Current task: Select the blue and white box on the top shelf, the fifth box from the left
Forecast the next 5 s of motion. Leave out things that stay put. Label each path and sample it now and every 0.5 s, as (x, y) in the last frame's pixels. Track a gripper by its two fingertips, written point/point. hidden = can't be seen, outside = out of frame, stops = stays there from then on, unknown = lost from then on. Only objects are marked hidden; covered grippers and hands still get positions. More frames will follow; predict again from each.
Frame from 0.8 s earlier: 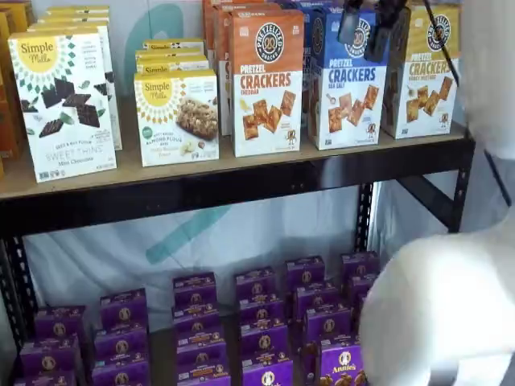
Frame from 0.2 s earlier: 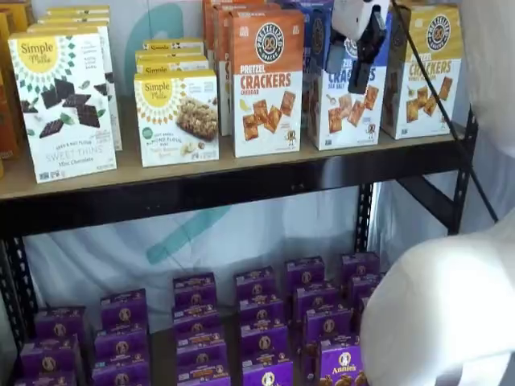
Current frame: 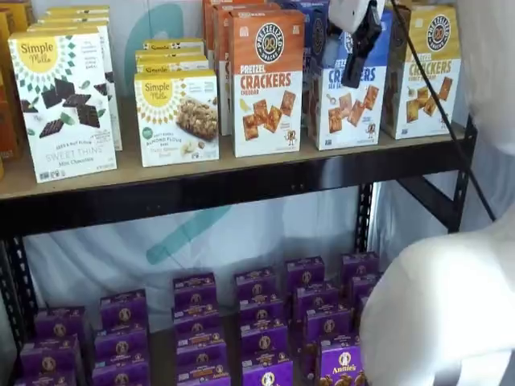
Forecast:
robot gripper: (327, 66)/(349, 86) (317, 32)/(336, 53) (309, 9)/(326, 27) (316, 6)/(333, 24) (320, 8)/(337, 27) (322, 14)/(338, 33) (326, 23)/(342, 43) (333, 29)/(347, 47) (339, 33)/(351, 49) (340, 36)/(350, 50) (344, 35)/(353, 50)

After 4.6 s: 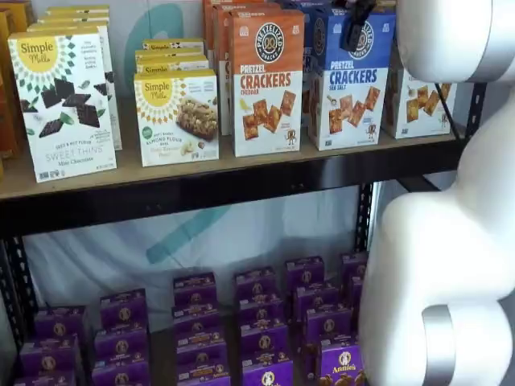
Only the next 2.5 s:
blue and white pretzel crackers box: (352, 80) (356, 80) (361, 80) (365, 80) (381, 98) (391, 119)
robot gripper: (340, 36)/(349, 51) (345, 35)/(354, 50) (349, 34)/(358, 49) (353, 33)/(362, 47) (371, 48)/(381, 64) (381, 68)/(391, 84)

